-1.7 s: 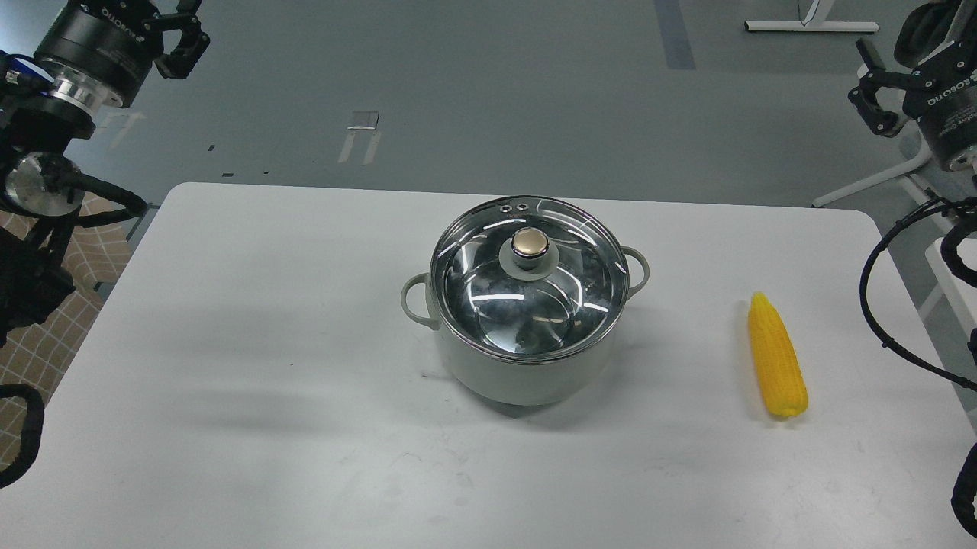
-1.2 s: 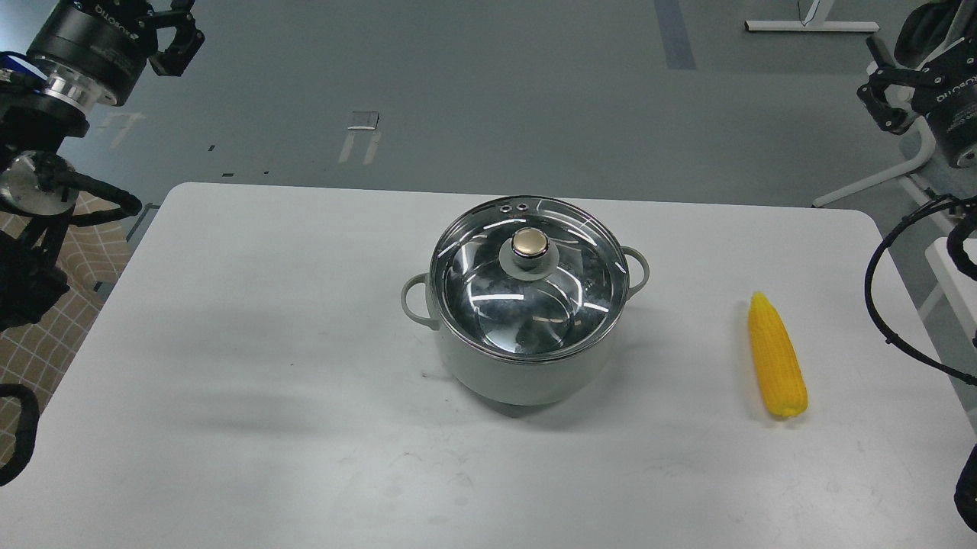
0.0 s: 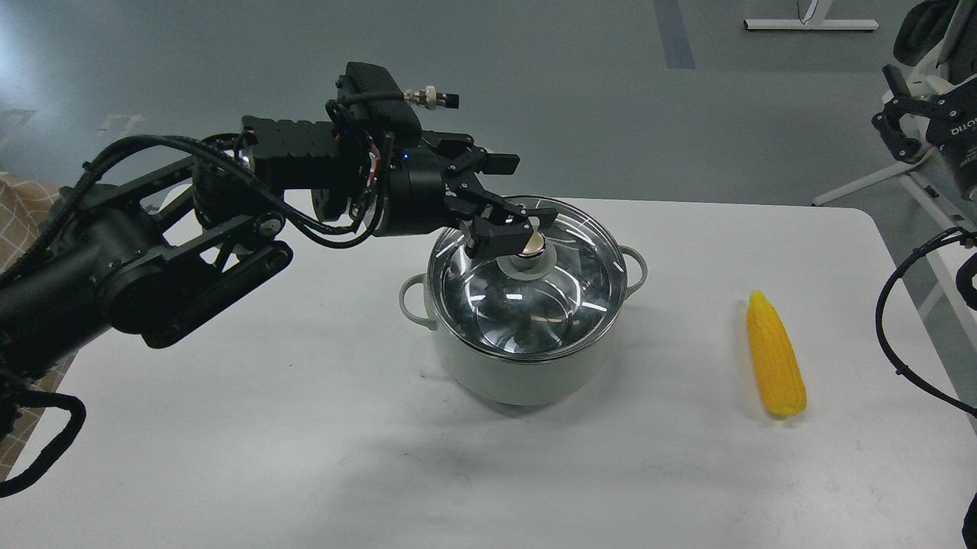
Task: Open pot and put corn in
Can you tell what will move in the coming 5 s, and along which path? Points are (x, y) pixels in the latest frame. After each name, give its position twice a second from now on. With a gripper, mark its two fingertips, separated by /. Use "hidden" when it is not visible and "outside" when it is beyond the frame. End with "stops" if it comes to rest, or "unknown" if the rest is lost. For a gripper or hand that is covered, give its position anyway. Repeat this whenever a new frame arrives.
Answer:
glass pot lid: (528, 278) (528, 278) (528, 278) (528, 278) (527, 271) (481, 237) (328, 208) (227, 279) (219, 311) (224, 321) (229, 326)
robot's left gripper: (546, 196)/(509, 152) (563, 257)/(532, 207) (551, 260)/(522, 217) (553, 259)/(529, 227) (549, 252)/(531, 228) (529, 214)/(510, 189) (314, 169)/(291, 149) (233, 246)/(210, 235) (224, 276)/(200, 270) (234, 289)/(205, 281) (238, 227)/(196, 222)
robot's right gripper: outside/(895, 59) outside/(917, 70) outside/(914, 71) outside/(917, 73) outside/(916, 73) outside/(919, 77) outside/(919, 83) outside/(915, 85) outside/(912, 91) outside/(911, 93) outside/(911, 101)

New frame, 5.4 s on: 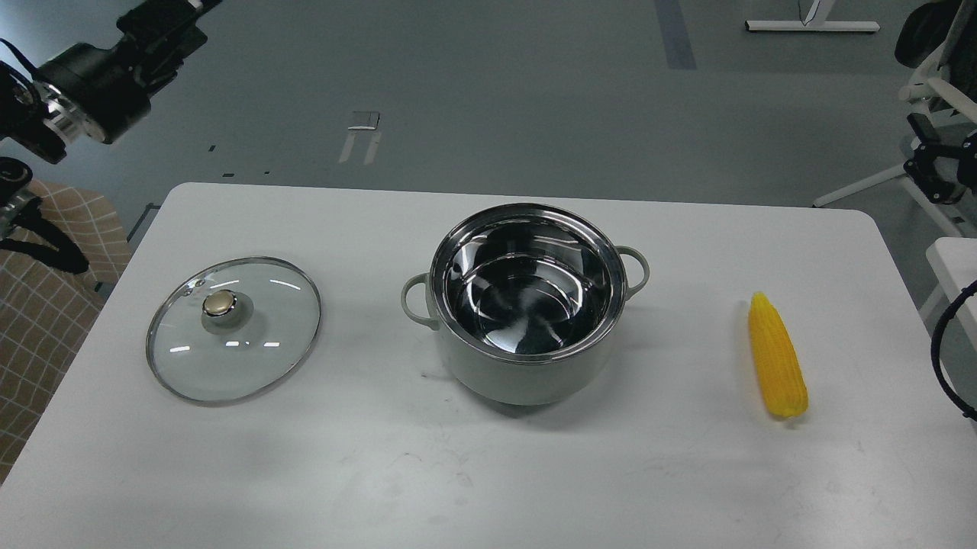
yellow corn cob: (777, 357) (777, 357) (777, 357) (782, 358) (788, 328) (796, 236) (736, 163) (550, 259) (551, 274) (540, 300) (544, 299)
robot's left gripper: outside/(198, 17) outside outside outside outside outside outside outside stops
robot's right gripper: outside/(924, 108) (936, 79)/(917, 144) (767, 245)/(824, 255) (759, 328)/(817, 325) (755, 354)/(791, 354) (794, 321)/(794, 321) (694, 149)/(694, 149) (535, 260)/(543, 256) (531, 271)/(558, 260) (512, 274)/(563, 255) (544, 55)/(598, 71)

